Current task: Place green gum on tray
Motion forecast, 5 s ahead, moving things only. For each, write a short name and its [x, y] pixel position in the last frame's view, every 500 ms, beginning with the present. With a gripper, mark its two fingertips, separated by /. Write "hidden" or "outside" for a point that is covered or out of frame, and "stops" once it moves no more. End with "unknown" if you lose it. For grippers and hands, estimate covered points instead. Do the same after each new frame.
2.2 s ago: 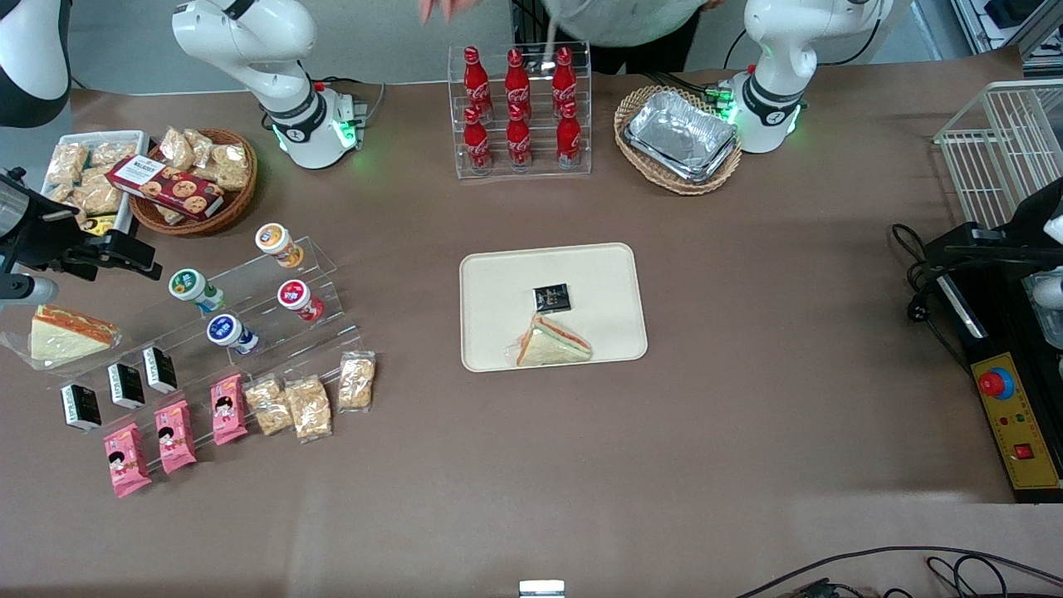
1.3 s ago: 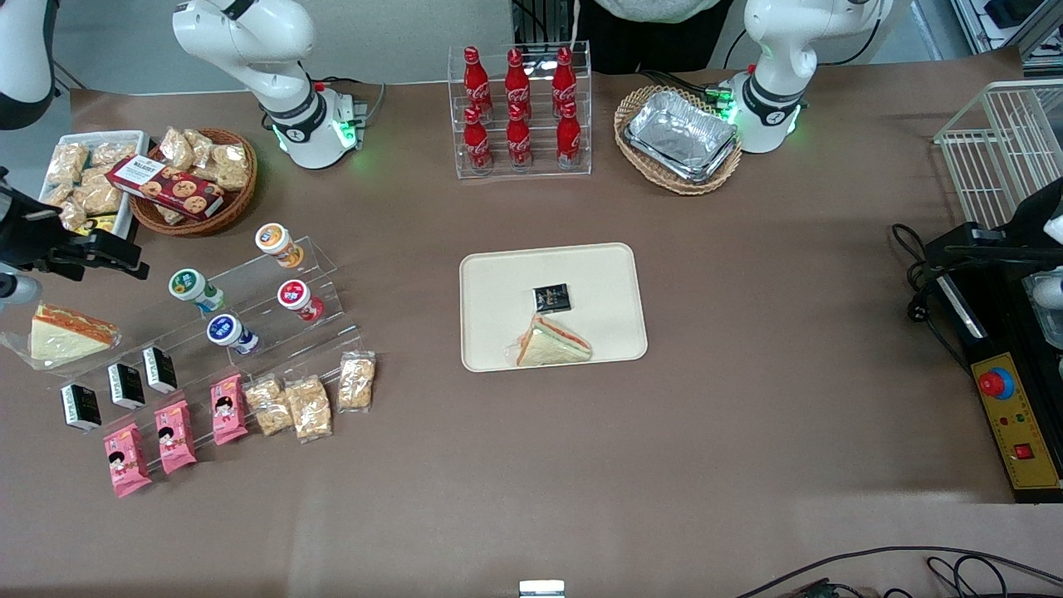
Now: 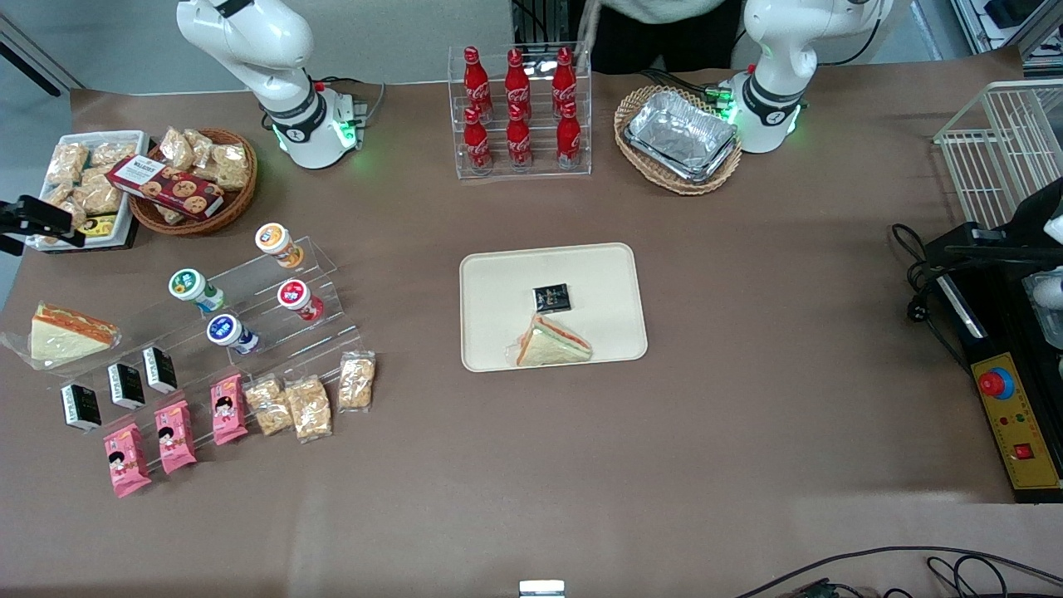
green-lidded gum bottle: [196, 291] [196, 291] [196, 291] [196, 291] [196, 291] [196, 291] [195, 292] [179, 291] [161, 266] [213, 229] [374, 209]
gripper: [28, 250]/[83, 242] [78, 257]/[132, 248] [115, 274]/[165, 266] [149, 285]/[197, 277] [165, 287]/[211, 280] [171, 290]/[215, 282] [180, 291]/[208, 286] [171, 296]/[200, 291] [100, 263]/[135, 256] [179, 218]/[217, 214] [358, 200]/[394, 199]

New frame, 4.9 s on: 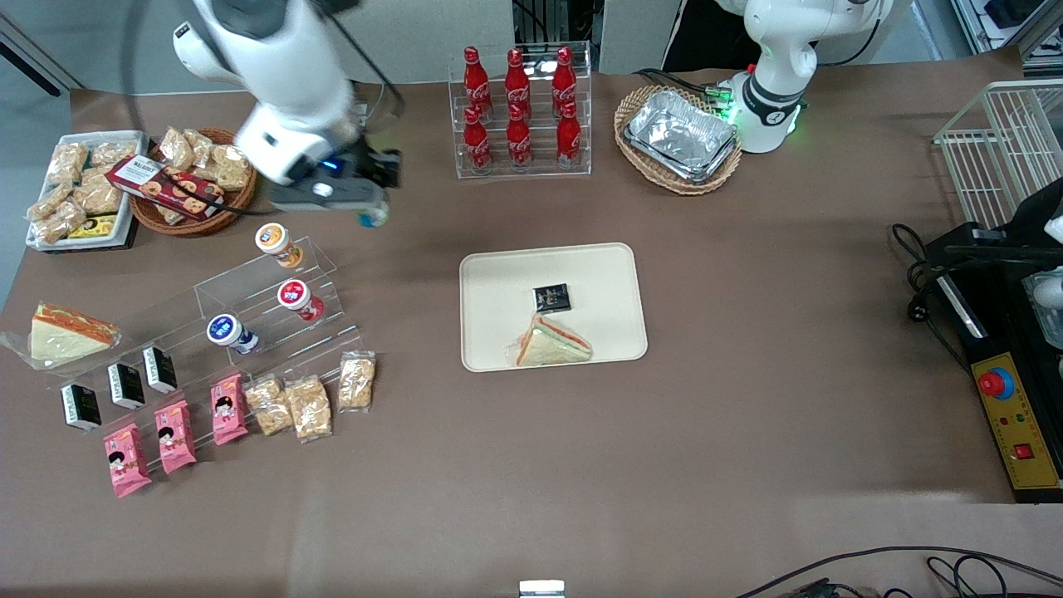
green-lidded gum bottle: [370, 206] [407, 233] [444, 260] [475, 282] hidden hidden hidden hidden [487, 272] stops
gripper: [346, 195]/[382, 194] [418, 248]/[450, 247] [454, 269]/[483, 268] [462, 277]/[489, 276] [471, 278]/[496, 277] [477, 271]/[503, 271] [469, 269]/[510, 269] [420, 269]/[468, 266] [243, 302]/[295, 300] [119, 282]/[172, 282] [69, 248]/[127, 250]

